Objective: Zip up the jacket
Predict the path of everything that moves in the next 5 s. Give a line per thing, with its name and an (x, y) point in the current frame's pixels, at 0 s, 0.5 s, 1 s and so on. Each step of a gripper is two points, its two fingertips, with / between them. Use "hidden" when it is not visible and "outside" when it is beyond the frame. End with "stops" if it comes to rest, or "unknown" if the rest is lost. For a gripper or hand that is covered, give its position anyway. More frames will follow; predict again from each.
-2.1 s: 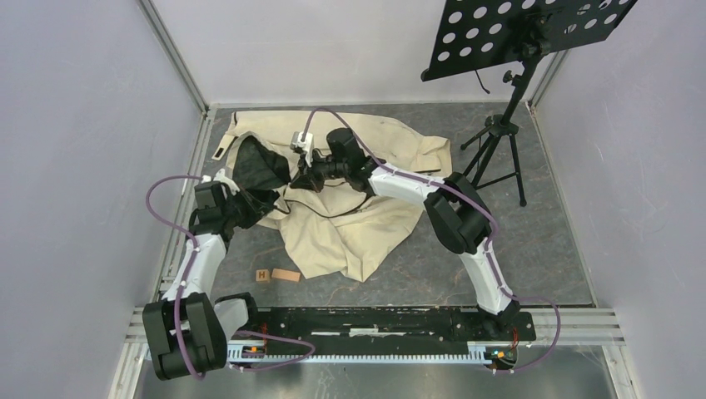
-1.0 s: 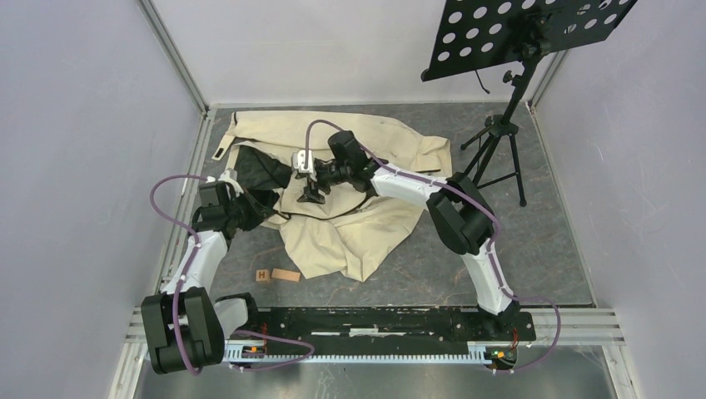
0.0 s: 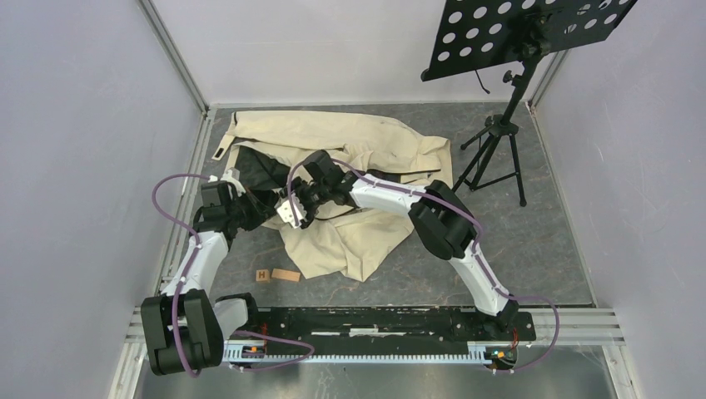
cream jacket with black zipper: (334, 185) (334, 185) (334, 185) (334, 185) (336, 196) stops
robot's left gripper: (274, 212)/(274, 212) (275, 212)/(275, 212) (273, 210)/(273, 210) (276, 197)/(276, 197) (289, 196)/(289, 196) (290, 198)/(290, 198) (292, 201)/(292, 201) (295, 203)/(295, 203) stops
robot's right gripper: (292, 216)/(280, 197) (286, 212)/(281, 204) (290, 203)/(290, 203) (297, 189)/(297, 189) (306, 189)/(306, 189) (307, 195)/(307, 195) (311, 196)/(311, 196) (310, 199)/(310, 199) (315, 197)/(315, 197) stops

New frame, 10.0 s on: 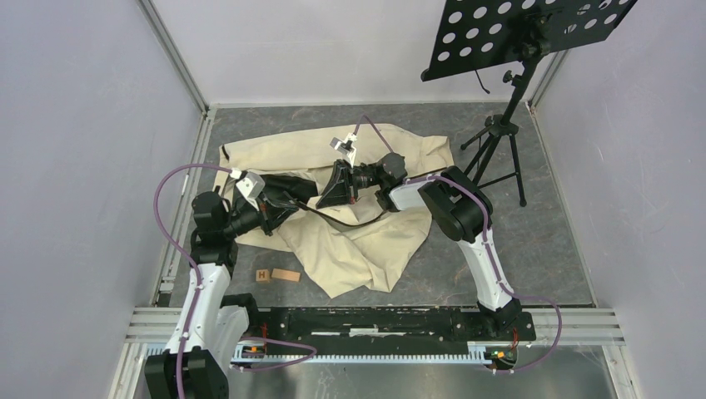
robot's left gripper: (298, 207)/(298, 207) (299, 208)/(299, 208) (300, 209)/(300, 209) (303, 211)/(303, 211) (303, 209)/(303, 209) (298, 203)/(298, 203) (279, 196)/(301, 213) (266, 190)/(287, 189) (279, 200)/(288, 191) (294, 203)/(298, 196) (300, 200)/(300, 200)
robot's right gripper: (316, 205)/(316, 205) (316, 205)/(316, 205) (315, 205)/(315, 205) (313, 207)/(313, 207) (307, 202)/(307, 202) (304, 198)/(304, 198) (299, 195)/(299, 195) (299, 194)/(299, 194) (297, 188)/(297, 188) stops

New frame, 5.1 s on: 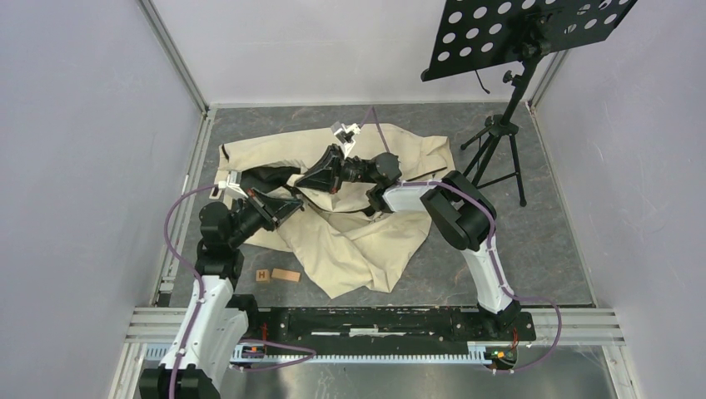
robot's left gripper: (302, 201)/(302, 201) (302, 199)/(302, 199) (299, 202)/(299, 202) (299, 201)/(299, 201) (297, 201)/(297, 201) (279, 211)/(293, 206) (279, 173)/(295, 170) (293, 177)/(301, 175) (289, 180)/(302, 177) (295, 179)/(298, 178) (292, 180)/(292, 180)

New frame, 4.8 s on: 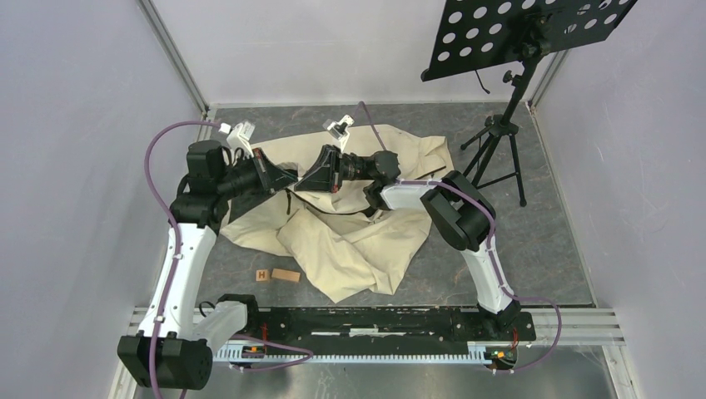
cream jacket with black zipper: (335, 203) (335, 203) (335, 203) (335, 203) (335, 203) (334, 203) (328, 204) (319, 207) (315, 204) stops
robot's left gripper: (297, 178)/(297, 178) (283, 181)/(283, 181) (275, 178)/(275, 178) (273, 176)/(273, 176) (266, 176)/(266, 176) (252, 172)/(252, 172) (224, 166)/(224, 166) (194, 154)/(194, 154) (189, 146)/(189, 146) (177, 154)/(192, 138) (197, 152)/(219, 128)
robot's right gripper: (293, 187)/(293, 187) (310, 178)/(315, 165) (286, 216)/(294, 205) (276, 199)/(279, 195) (289, 195)/(289, 195) (287, 195)/(287, 195) (318, 194)/(318, 194) (364, 182)/(364, 182) (424, 180)/(424, 180) (424, 181)/(431, 164) (377, 190)/(395, 162)

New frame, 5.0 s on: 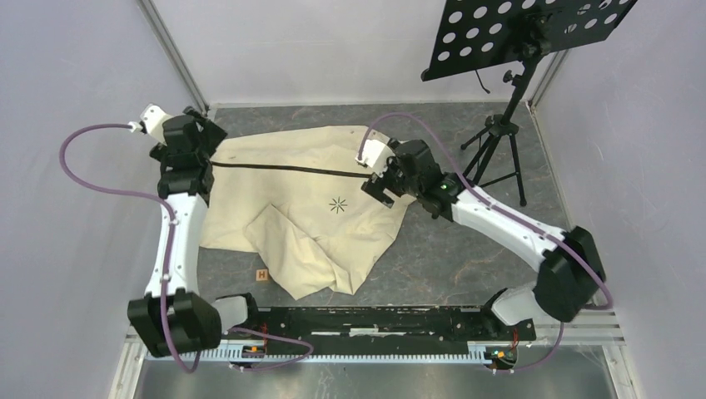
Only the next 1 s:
robot's left gripper: (193, 152)/(214, 127) (243, 149)/(269, 149) (172, 146)/(215, 166)
robot's right gripper: (378, 189)/(395, 160) (426, 186)/(459, 161) (527, 157)/(582, 147)

